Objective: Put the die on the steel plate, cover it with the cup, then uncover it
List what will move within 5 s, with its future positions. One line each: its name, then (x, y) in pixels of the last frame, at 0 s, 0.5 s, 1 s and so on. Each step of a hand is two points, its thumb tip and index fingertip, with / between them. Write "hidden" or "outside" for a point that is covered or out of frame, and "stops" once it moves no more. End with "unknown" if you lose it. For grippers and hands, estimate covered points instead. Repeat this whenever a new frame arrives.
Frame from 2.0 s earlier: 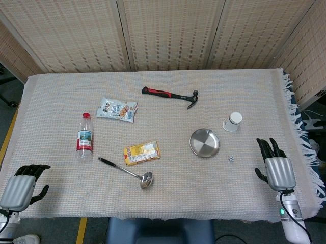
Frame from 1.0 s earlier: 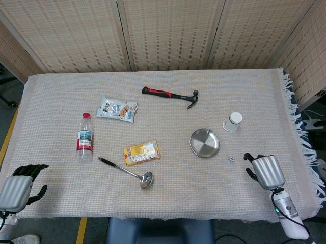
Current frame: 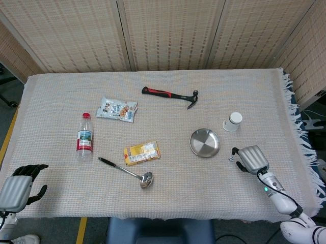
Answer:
small white die: (231, 159) (231, 159) (231, 160) (231, 160) (230, 159) (222, 150) (215, 145) (210, 144) stops
right robot hand: (237, 162)/(233, 154) (237, 163)/(234, 156) (235, 164)/(232, 156) (233, 163)/(230, 157) (231, 162)/(229, 157) (222, 152)/(221, 147) (216, 148)/(214, 142) (216, 144)/(214, 133) (224, 135)/(222, 113) (227, 131)/(225, 109) (228, 131)/(227, 112)

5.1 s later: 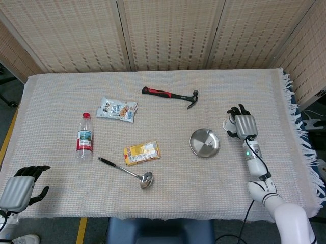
white paper cup: (232, 122) (233, 123) (230, 126) (219, 129) (207, 137) (205, 139) (204, 136) (202, 139) (209, 135) (205, 140) (211, 136)
right robot hand: (228, 131)/(227, 112) (229, 132)/(229, 115) (227, 131)/(229, 119) (216, 134)/(218, 122) (205, 141)/(206, 129) (203, 144)/(203, 132) (201, 141)/(201, 129) (199, 145)/(199, 132) (205, 140)/(205, 129) (199, 146)/(200, 135) (205, 141)/(206, 131)

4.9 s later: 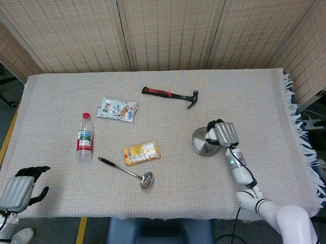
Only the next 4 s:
white paper cup: (213, 135) (209, 138) (214, 136) (202, 144) (209, 136) (232, 143) (237, 150) stops
right robot hand: (207, 140)/(208, 130) (202, 143)/(204, 133) (208, 140)/(209, 131) (195, 148)/(197, 138) (203, 141)/(205, 131) (224, 146)/(227, 136) (231, 156)/(231, 138) (235, 160)/(236, 132) (248, 163)/(252, 136)

